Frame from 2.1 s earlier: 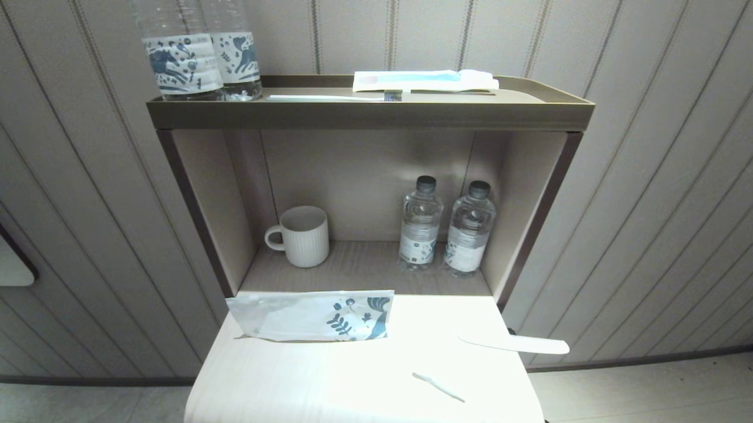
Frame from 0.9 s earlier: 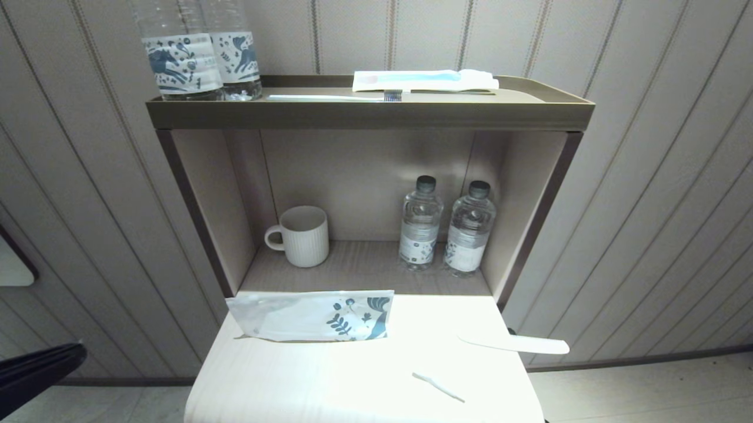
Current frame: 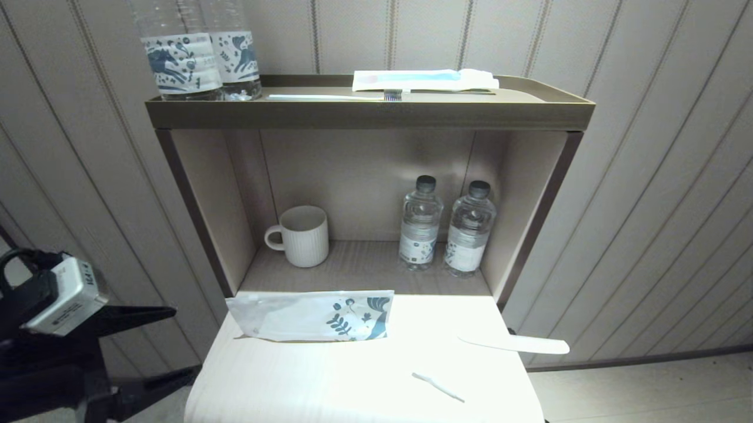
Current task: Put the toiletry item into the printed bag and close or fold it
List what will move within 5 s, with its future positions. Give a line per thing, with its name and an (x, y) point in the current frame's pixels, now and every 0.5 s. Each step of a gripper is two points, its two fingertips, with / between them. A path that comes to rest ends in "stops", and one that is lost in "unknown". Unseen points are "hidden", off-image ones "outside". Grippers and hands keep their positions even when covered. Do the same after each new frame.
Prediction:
white zip bag with blue leaf print: (312, 316) (312, 316) (312, 316) (312, 316) (312, 316) (314, 316) (317, 316) (319, 317) (318, 323) (319, 330) (339, 338)
robot's left gripper: (176, 310)/(203, 364) (197, 298)/(229, 350) (221, 298)/(251, 352) (243, 292)/(271, 347) (252, 295)/(278, 350) (255, 290)/(281, 344) (261, 301)/(277, 333) (275, 325)/(275, 326) (271, 316)/(271, 317) (257, 339)/(257, 341) (275, 337)/(276, 339)

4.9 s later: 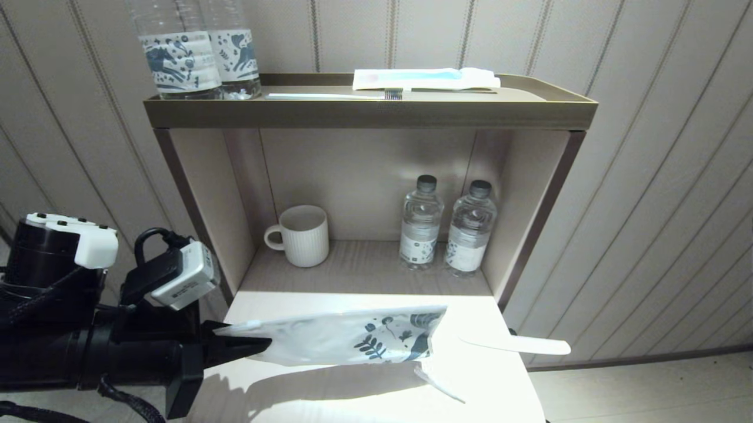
white zip bag with blue leaf print: (335, 337) (363, 342) (415, 341) (435, 325) (456, 323) (459, 325) (461, 328) (460, 328) (460, 329) (460, 332) (461, 336)
robot's left gripper: (271, 337)/(271, 339) (299, 340)/(300, 341) (341, 327)/(341, 328) (363, 314)/(364, 316) (383, 310)/(384, 312) (384, 315)/(384, 316) (385, 316)/(385, 317) stops
robot's right gripper: outside outside (684, 286)/(683, 284) (507, 259)/(508, 258) (415, 288)/(438, 250) (370, 321)/(405, 262) (361, 337)/(394, 264) (355, 338)/(389, 266) (355, 345)/(388, 270) (367, 318)/(380, 287) (378, 304)/(380, 300)

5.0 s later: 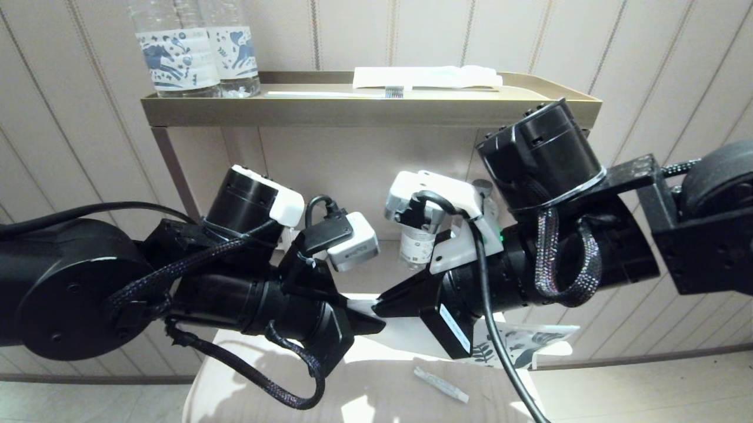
white zip bag with blue leaf print: (461, 336) (459, 340) (458, 343) (465, 355) (473, 367) (464, 350) (454, 332) (447, 332) (441, 329) (440, 342) (440, 352)
robot's left gripper: (383, 321)/(384, 322) (382, 320)/(383, 321) (381, 318)/(382, 320) (381, 319)/(382, 320) (381, 321)/(382, 322) (383, 323)/(383, 324) (397, 325)/(398, 327) (396, 331)/(397, 333) (393, 338)/(393, 340) (397, 335)/(398, 337) (381, 318)/(382, 319)
robot's right gripper: (378, 304)/(380, 300) (416, 304)/(418, 300) (475, 322)/(476, 317) (531, 341)/(532, 336) (551, 357)/(552, 352) (558, 365)/(558, 360) (525, 340)/(525, 335) (516, 338)/(517, 334) (514, 323)/(515, 319) (506, 334)/(516, 302) (525, 310)/(541, 270)

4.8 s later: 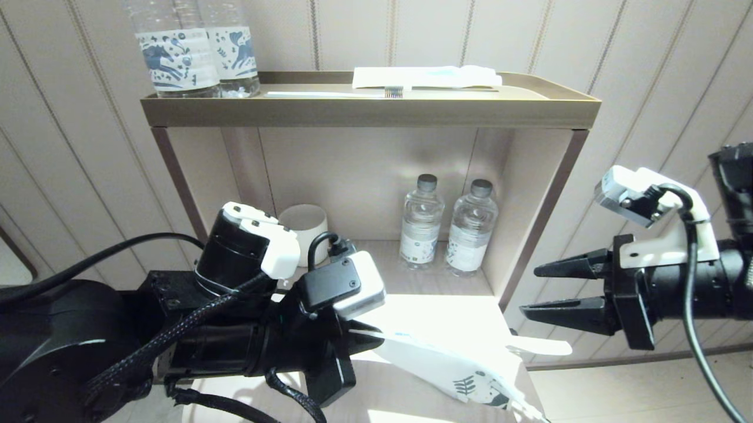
white zip bag with blue leaf print: (441, 365) (439, 333) (438, 319) (439, 314) (441, 312) (442, 311) (441, 309) (440, 307) (440, 304) stops
robot's left gripper: (383, 337)/(384, 339) (377, 311)/(378, 312) (379, 293)/(380, 295) (381, 293)/(382, 294) (382, 292)/(383, 294) (384, 293)/(385, 295) (385, 292)/(386, 293) (386, 294)/(387, 295) (386, 293)/(387, 294) (392, 304)/(393, 305) (406, 309)/(407, 310)
robot's right gripper: (521, 307)/(535, 269) (536, 336)/(549, 284) (531, 361)/(543, 298) (501, 354)/(517, 297) (490, 353)/(508, 299) (482, 347)/(501, 295) (478, 347)/(497, 298) (474, 336)/(493, 294) (483, 317)/(484, 316) (474, 309)/(475, 308) (454, 307)/(455, 306)

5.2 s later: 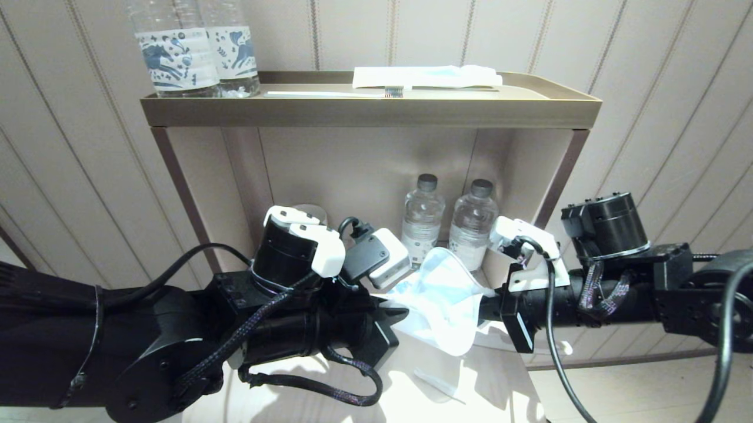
white zip bag with blue leaf print: (438, 302) (440, 304) (427, 291) (433, 270) (443, 249) (443, 225) (445, 224) (452, 221) (484, 229) (479, 215) (473, 200)
robot's left gripper: (407, 308)/(408, 310) (398, 297)/(413, 317) (354, 282)/(388, 324) (307, 292)/(348, 341) (294, 303)/(343, 344) (304, 330)/(307, 333) (285, 326)/(287, 327) (291, 319)/(292, 320) (295, 339)/(296, 340) (348, 337)/(349, 338) (404, 371)/(406, 375)
robot's right gripper: (454, 308)/(455, 306) (459, 309)/(460, 307) (476, 299)/(477, 298) (487, 296)/(487, 294) (494, 276)/(494, 274) (492, 257)/(493, 255) (494, 254)/(495, 253) (501, 257)/(501, 255) (527, 266)/(528, 265) (520, 256)/(521, 255) (521, 234)/(522, 233)

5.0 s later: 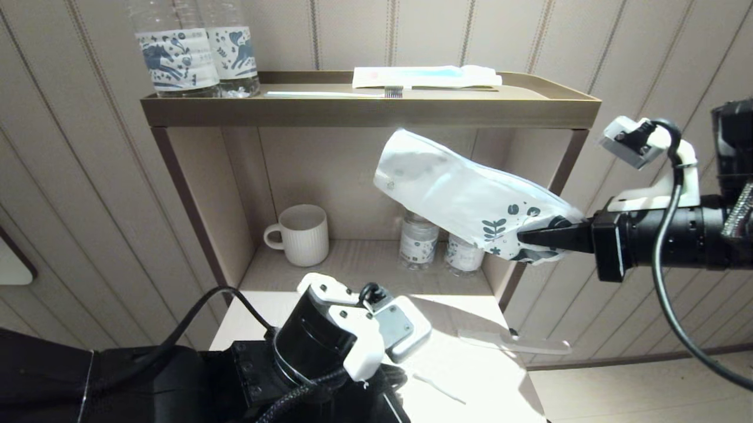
white zip bag with blue leaf print: (473, 200) (472, 192) (487, 188) (484, 193) (478, 199) (476, 201) (476, 201) (474, 233) (461, 299) (441, 318) (438, 315)
small white toothpaste tube: (439, 387) hidden hidden hidden hidden hidden hidden hidden (431, 303) (435, 269) (445, 294)
robot's left gripper: (404, 371)/(406, 375) (437, 368)/outside (441, 357)/outside (442, 355)/outside (434, 347)/outside (440, 361)/(458, 418) (448, 382)/(450, 386) (441, 371)/(443, 376) (441, 290)/(445, 295) (445, 269)/(448, 274) (453, 290)/(456, 294)
robot's right gripper: (521, 234)/(522, 233) (523, 234)/(524, 233) (529, 233)/(530, 232) (526, 237)/(527, 237) (522, 243)/(522, 242) (521, 244)/(521, 243) (520, 244)/(520, 244) (517, 261)/(518, 260) (506, 320)/(507, 318) (490, 325)/(491, 323) (481, 322)/(481, 320)

